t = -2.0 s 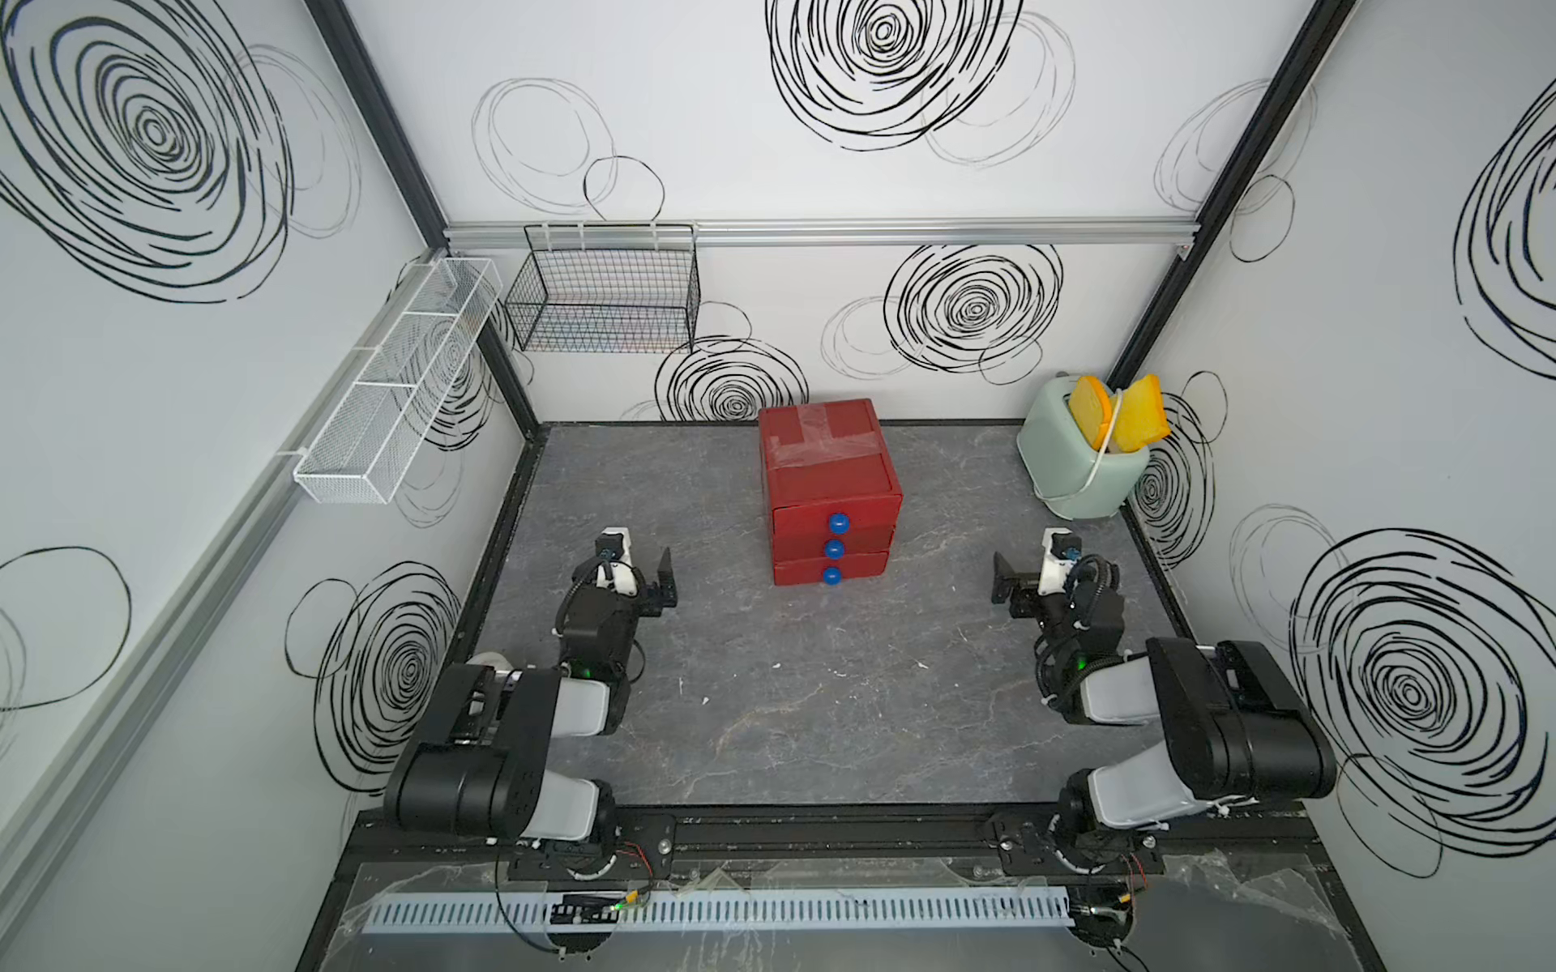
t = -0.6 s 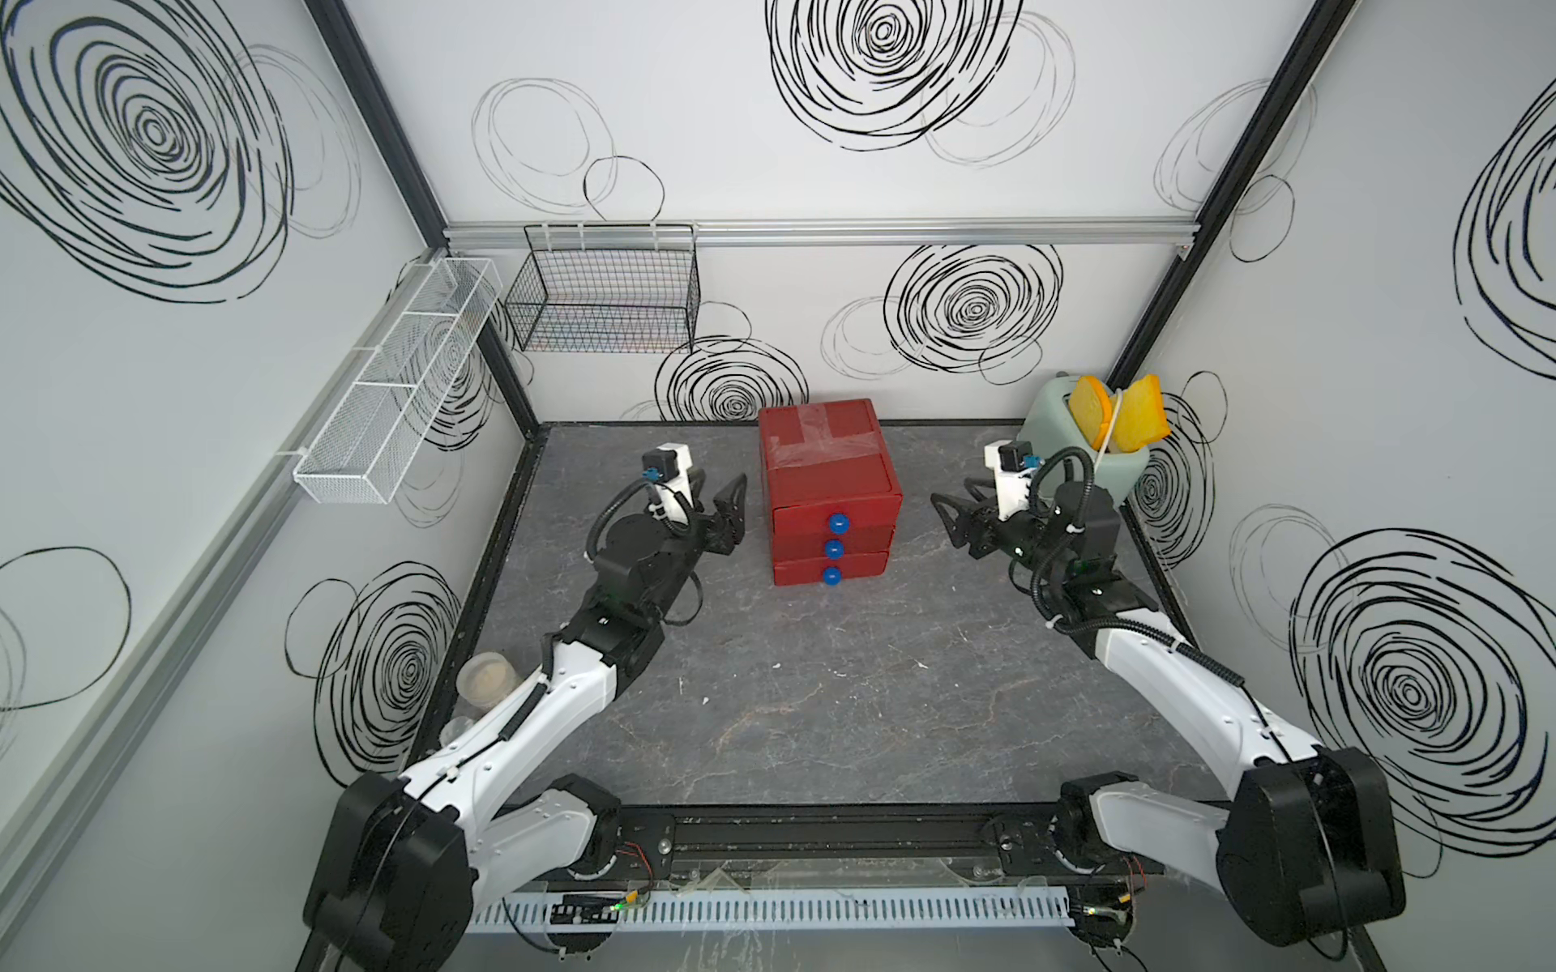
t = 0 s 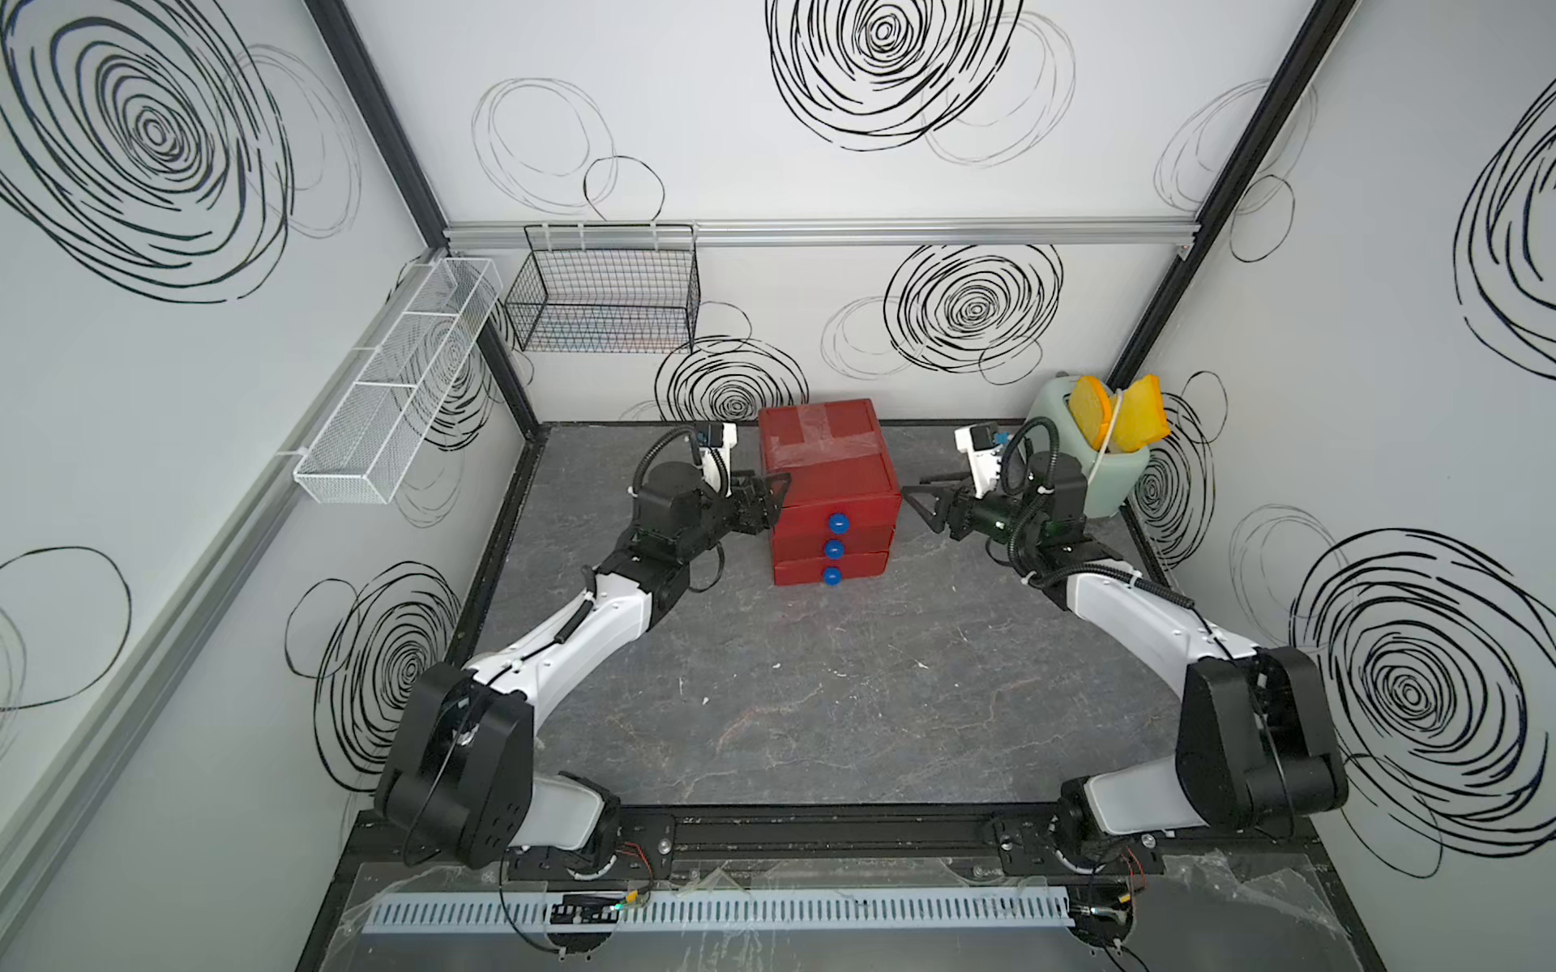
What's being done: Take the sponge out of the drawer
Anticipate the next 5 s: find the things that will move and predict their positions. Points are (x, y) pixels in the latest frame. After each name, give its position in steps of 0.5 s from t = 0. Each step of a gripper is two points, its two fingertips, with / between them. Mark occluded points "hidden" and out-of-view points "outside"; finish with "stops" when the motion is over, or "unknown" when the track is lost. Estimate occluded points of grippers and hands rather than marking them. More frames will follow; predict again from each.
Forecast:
left gripper: (790, 479)/(768, 474) (798, 477)/(776, 476) (794, 457)/(774, 461) (793, 443)/(766, 445) (793, 433)/(756, 430) (804, 531)/(769, 526) (817, 560)/(793, 551) (817, 558)/(799, 550) (829, 537)/(803, 528) (830, 530)/(810, 524) (818, 542)/(803, 537)
right gripper: (902, 491)/(924, 479) (886, 485)/(904, 477) (871, 493)/(890, 482) (878, 472)/(899, 461) (890, 442)/(914, 433) (868, 443)/(885, 438) (866, 449)/(883, 443) stops

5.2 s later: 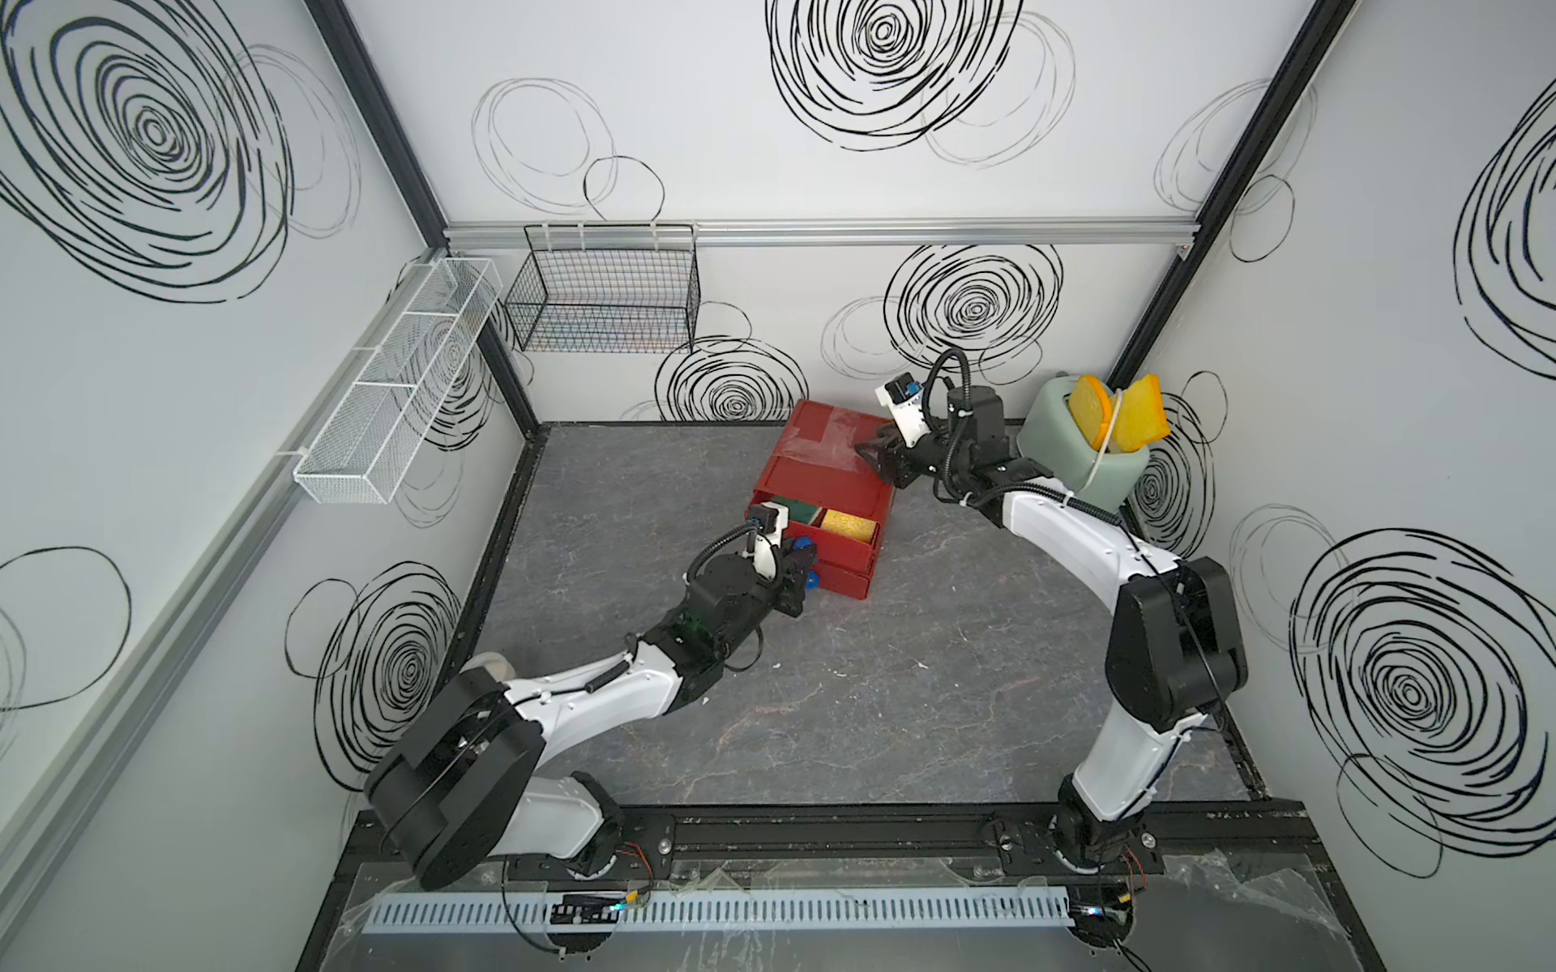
red drawer with blue knob: (819, 505) (801, 544) stops
green sponge: (800, 501) (777, 532) stops
yellow sponge: (851, 513) (833, 549) stops
left gripper: (812, 549)/(797, 544) (785, 586)/(765, 579) (785, 586)/(765, 578) (782, 586)/(763, 579) (780, 589)/(761, 581) (782, 590)/(757, 580) stops
right gripper: (853, 445)/(870, 440) (853, 438)/(870, 433) (848, 441)/(865, 436) (821, 467)/(839, 461) (797, 518)/(817, 510) (786, 529)/(805, 518) (777, 535)/(794, 520) (771, 535)/(790, 520) (777, 540)/(793, 522) stops

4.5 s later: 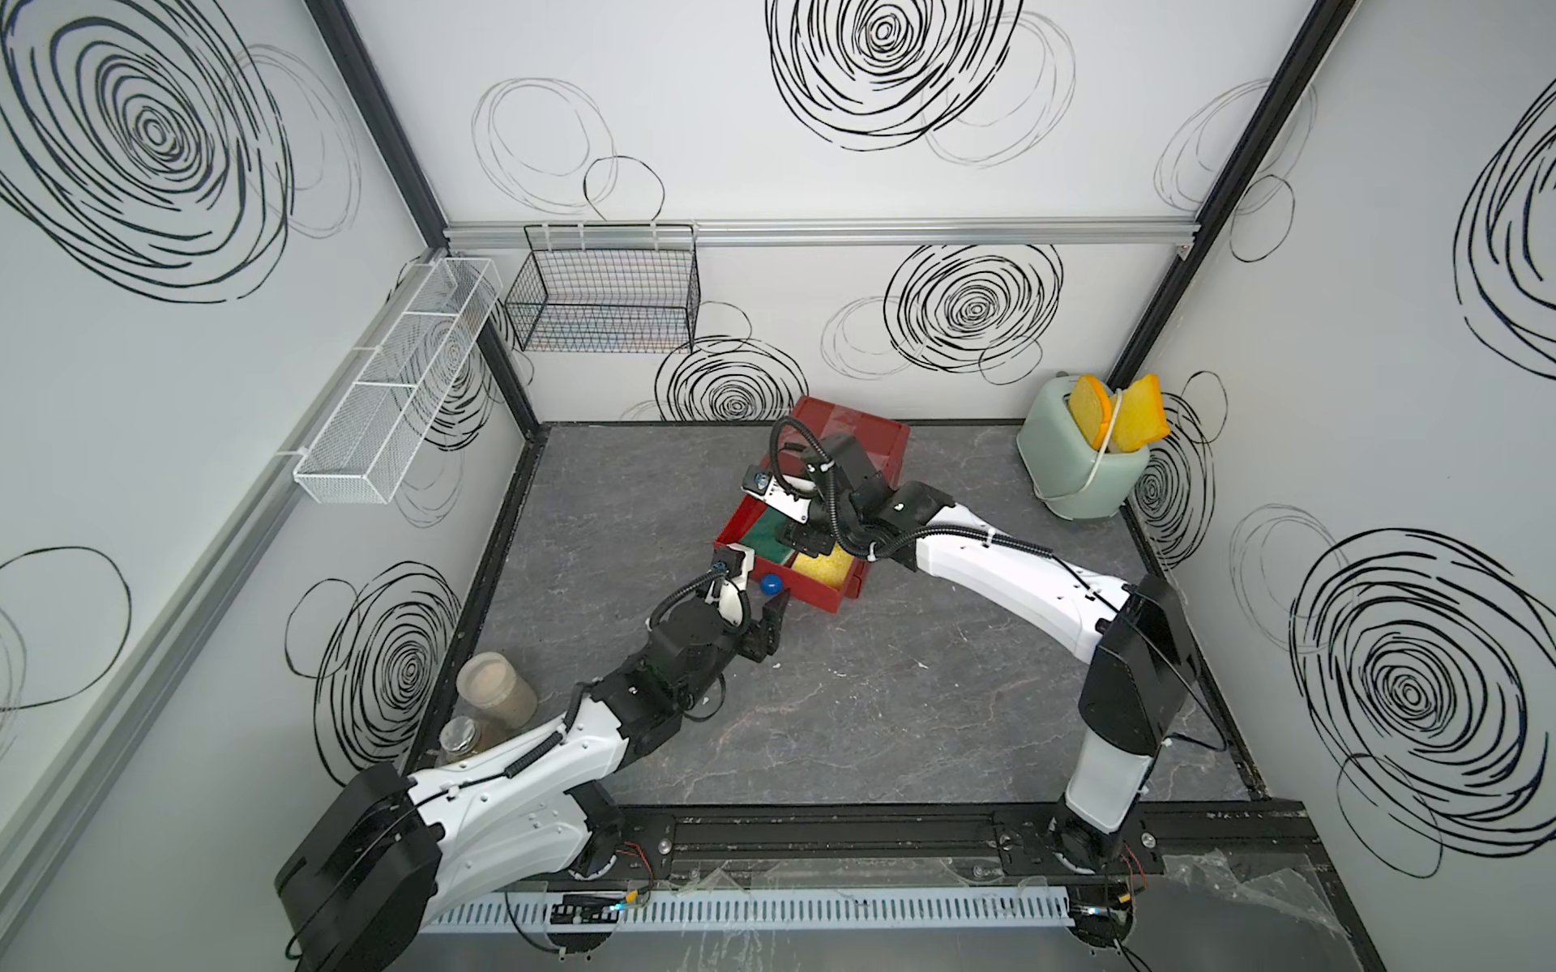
green sponge: (773, 532) (773, 532) (773, 532) (772, 529) (771, 524) (772, 522) (773, 522) (772, 522) (768, 524) (764, 515) (771, 498)
right gripper: (780, 542)/(795, 522) (780, 546)/(792, 526) (780, 551)/(788, 529) (777, 548)/(786, 527) (776, 539)/(788, 521) (774, 529)/(790, 514) (777, 525)/(794, 512) (783, 535)/(794, 518) (782, 543)/(788, 524) (778, 531)/(784, 516) (789, 508)/(794, 496)

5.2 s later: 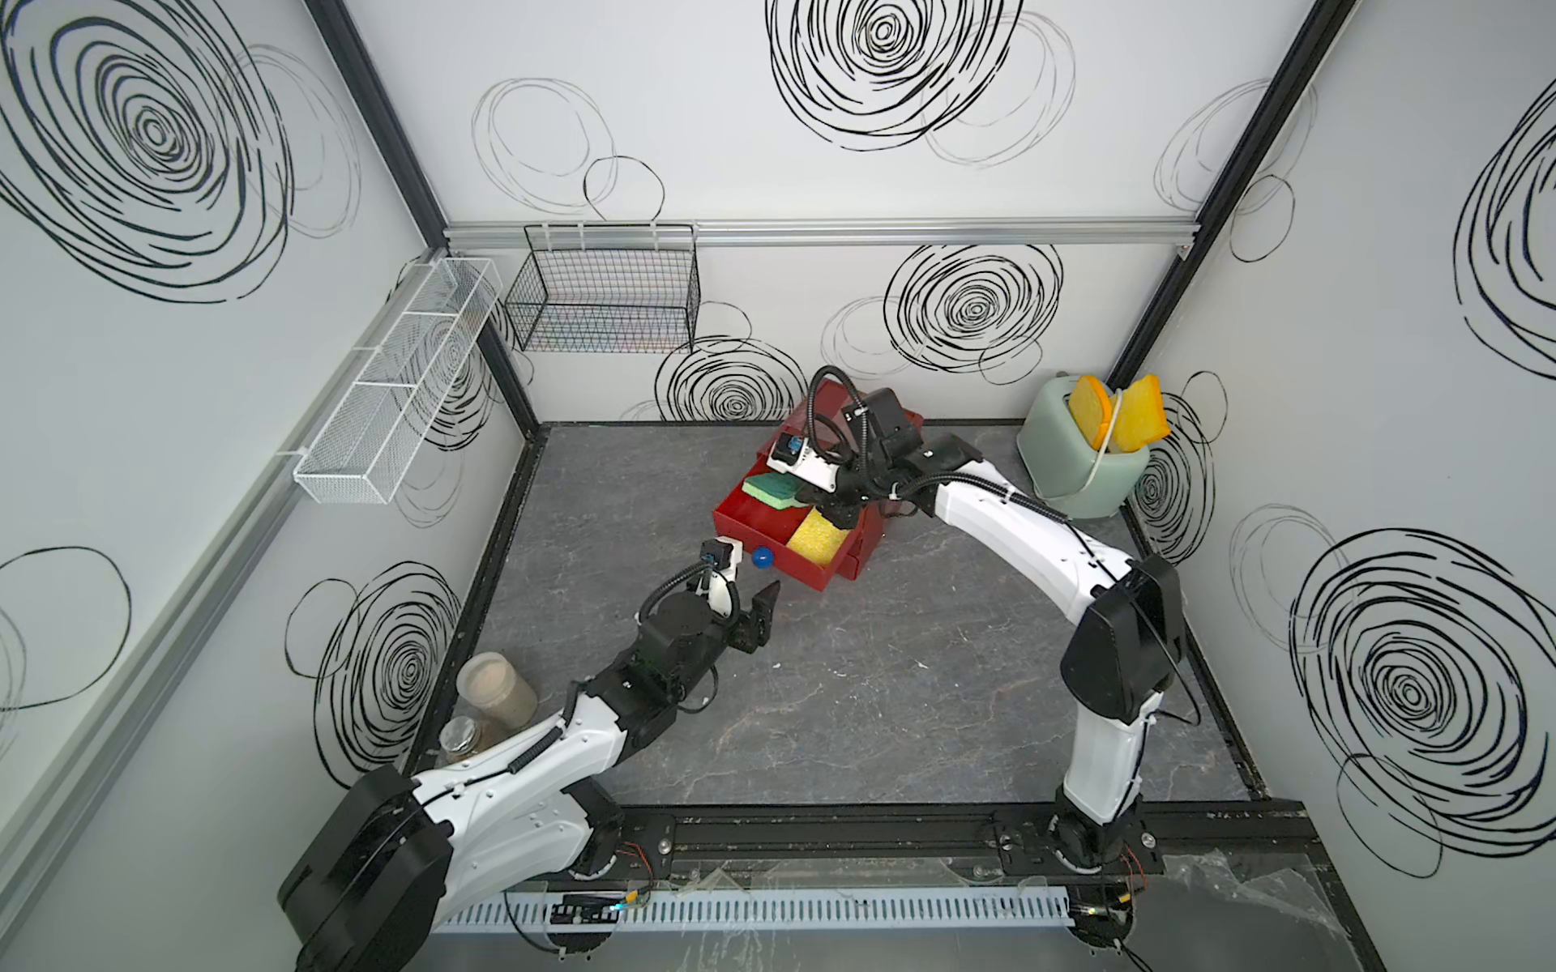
green sponge: (776, 491) (800, 460) (909, 400) (985, 500) (984, 538) stops
right gripper: (795, 498)/(800, 486) (818, 474)/(824, 462) (919, 425)/(930, 415) (978, 515)/(991, 507) (961, 538)/(975, 521) (896, 533)/(913, 519) (822, 529)/(843, 522) (796, 538)/(819, 533) (797, 547)/(822, 544) (801, 543)/(825, 541) (808, 527)/(832, 528)

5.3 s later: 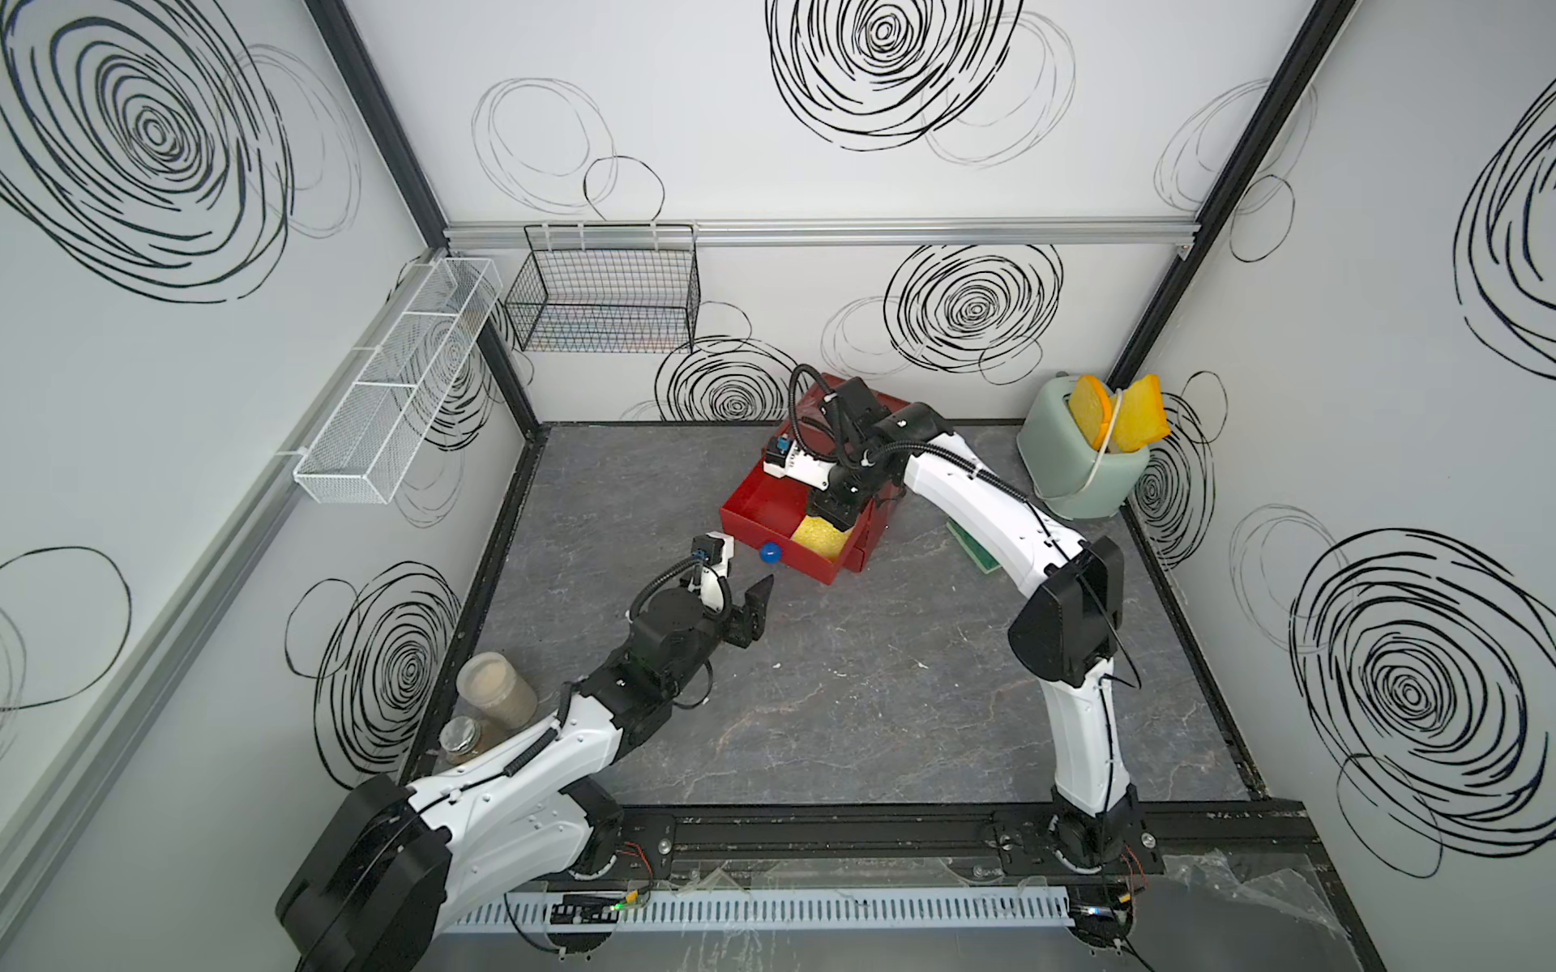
right gripper: (812, 513)/(836, 518) (800, 535)/(827, 539) (797, 549)/(827, 554) (800, 541)/(829, 547) (805, 525)/(834, 532) (806, 525)/(834, 533) (807, 525)/(834, 534) (810, 519)/(834, 526) (824, 502)/(844, 511) (820, 504)/(842, 516) (800, 522)/(827, 535)

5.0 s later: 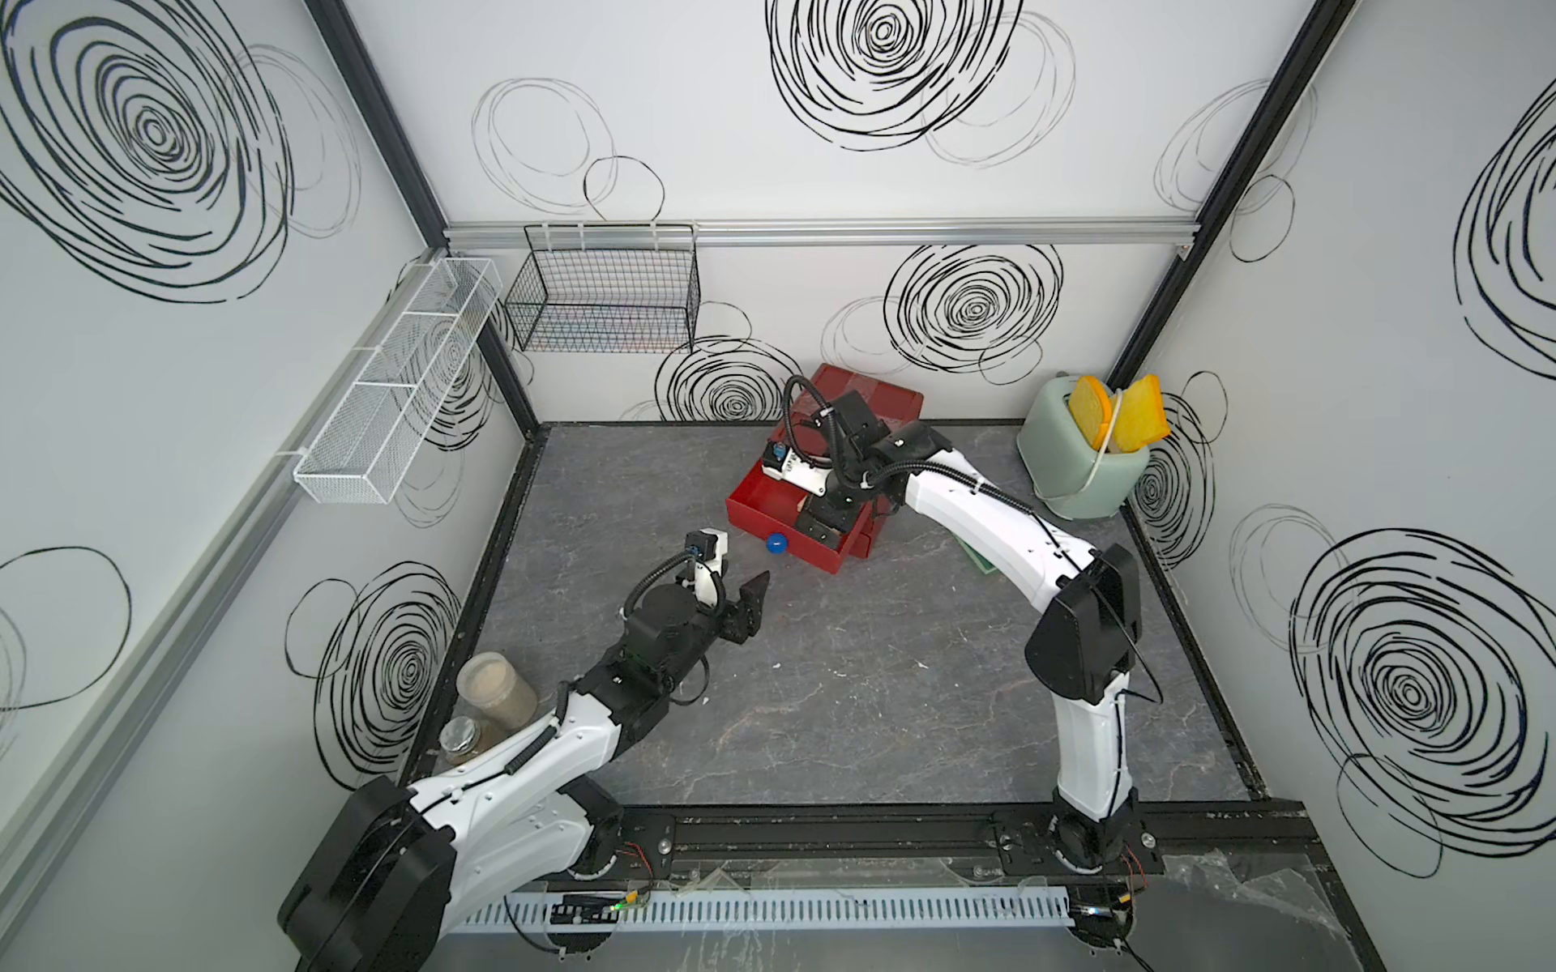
yellow sponge: (827, 508) (832, 502) (839, 493) (837, 486) (836, 470) (965, 478) (1061, 525) (1069, 578) stops
right gripper: (800, 522)/(827, 535) (808, 518)/(833, 528) (820, 506)/(841, 512) (826, 490)/(841, 493) (827, 472)/(841, 473) (948, 491)/(961, 484) (1041, 528)/(1053, 518) (1047, 551)/(1062, 539) (1002, 493)/(1029, 477) (951, 399)/(987, 388) (960, 372)/(985, 367)

